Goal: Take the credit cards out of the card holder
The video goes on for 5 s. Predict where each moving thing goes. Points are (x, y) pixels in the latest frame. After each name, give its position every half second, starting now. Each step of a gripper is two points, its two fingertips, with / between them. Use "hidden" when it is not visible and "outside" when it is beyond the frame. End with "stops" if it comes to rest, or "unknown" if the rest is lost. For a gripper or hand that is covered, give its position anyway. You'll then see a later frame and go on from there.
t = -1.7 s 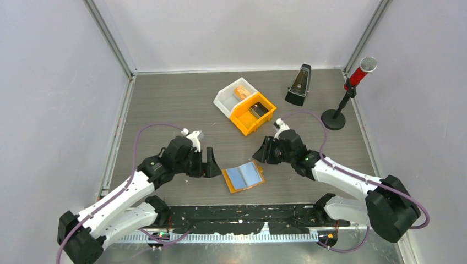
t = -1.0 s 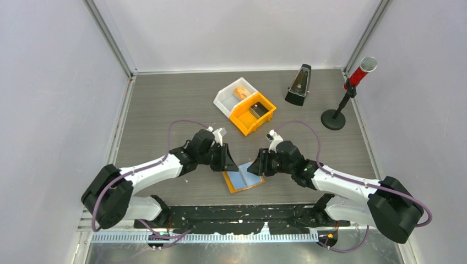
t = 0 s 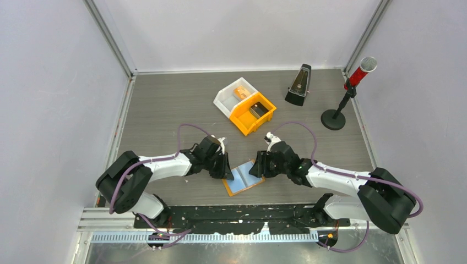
robot's right gripper: (250, 172)/(257, 171) (248, 174)/(255, 173) (247, 172)/(255, 170) (248, 172)/(256, 171) (246, 174)/(253, 172) (246, 172)/(253, 170) (250, 175)/(258, 173) (246, 175)/(253, 173) (241, 176)/(248, 175) (236, 181)/(242, 179) (233, 184)/(240, 182)

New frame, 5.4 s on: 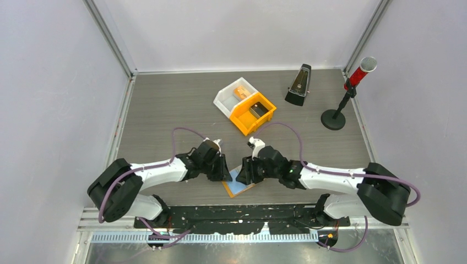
robot's right gripper: (237, 179)/(244, 176) (247, 172)/(254, 170) (249, 175)/(256, 173) (250, 174)/(258, 172) (248, 176)/(255, 174) (242, 179)/(249, 177) (250, 177)/(258, 174) (249, 177)/(257, 174) (246, 179)/(254, 176) stops

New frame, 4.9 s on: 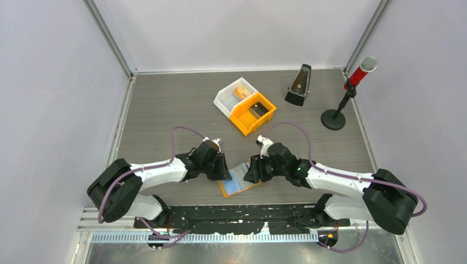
gold credit card: hidden hidden hidden hidden hidden (245, 176) (245, 176) (243, 176) (238, 179) (233, 181) (233, 181)
robot's left gripper: (228, 178)/(231, 178) (220, 179)/(226, 178) (216, 176)/(222, 176) (218, 172)/(224, 172) (224, 176)/(227, 176) (223, 180)/(226, 180) (223, 180)/(226, 180) (223, 180)/(226, 180) (220, 175)/(223, 175) (220, 174)/(224, 174) (223, 178)/(226, 177)
robot's right gripper: (244, 178)/(251, 176) (241, 176)/(248, 174) (234, 181)/(241, 179) (228, 186)/(236, 183) (234, 180)/(243, 177) (243, 176)/(253, 172) (242, 178)/(251, 175) (237, 179)/(246, 176) (232, 185)/(240, 182) stops

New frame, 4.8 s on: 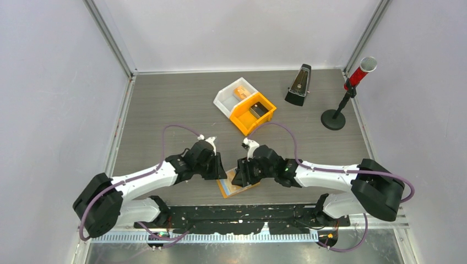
gold credit card: (233, 181) (233, 181) (233, 181) (233, 181) (233, 181) (234, 181) (236, 181) (238, 180) (243, 177) (247, 175) (249, 170)
robot's right gripper: (232, 183)/(240, 179) (235, 178)/(241, 176) (237, 178)/(242, 177) (236, 177)/(239, 176) (237, 177)/(240, 177) (238, 178)/(240, 178) (239, 179)/(240, 179) (244, 177)/(244, 177) (248, 173)/(248, 173) (253, 173)/(253, 173) (254, 168)/(254, 168)

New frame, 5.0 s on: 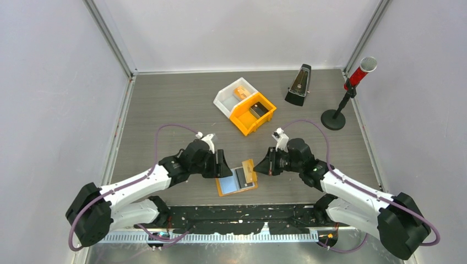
gold credit card: (250, 171) (248, 165) (246, 161) (244, 170) (242, 178) (241, 182) (241, 183) (238, 175) (235, 158) (235, 159) (236, 168)
robot's left gripper: (222, 173)/(231, 173) (234, 171)/(242, 170) (244, 170)/(244, 170) (238, 177)/(238, 177) (236, 188)/(236, 188) (236, 191)/(236, 191) (236, 192)/(236, 192) (223, 170)/(228, 171) (226, 166)/(230, 165) (230, 164)/(230, 164) (230, 173)/(230, 173)
robot's right gripper: (254, 168)/(255, 168) (254, 162)/(254, 162) (253, 160)/(254, 160) (250, 165)/(252, 162) (245, 167)/(247, 163) (241, 171)/(243, 167) (241, 172)/(241, 171) (241, 164)/(241, 164) (242, 145)/(242, 145) (243, 152)/(243, 152) (246, 167)/(246, 167)

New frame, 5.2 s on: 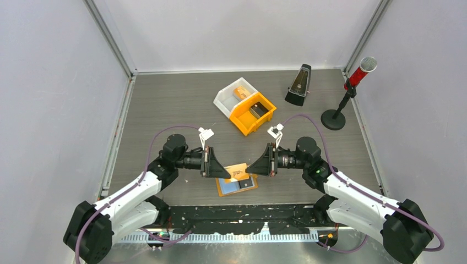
gold credit card: (236, 173) (240, 154) (244, 135) (242, 97) (241, 86) (243, 90) stops
robot's left gripper: (230, 175)/(230, 175) (215, 165)/(224, 166) (197, 165)/(214, 167) (191, 164)/(210, 164) (191, 165)/(209, 165) (190, 166)/(208, 166) (190, 166)/(208, 167) (189, 167)/(208, 167) (189, 168)/(207, 169) (196, 170)/(212, 169) (201, 172)/(215, 170)
robot's right gripper: (246, 170)/(246, 170) (247, 162)/(247, 162) (254, 139)/(255, 139) (249, 96)/(249, 96) (246, 87)/(246, 87) (248, 89)/(248, 90) (247, 92)/(247, 93) (247, 90)/(248, 92) (250, 88)/(253, 91) (251, 107)/(256, 109) (240, 167)/(245, 166)

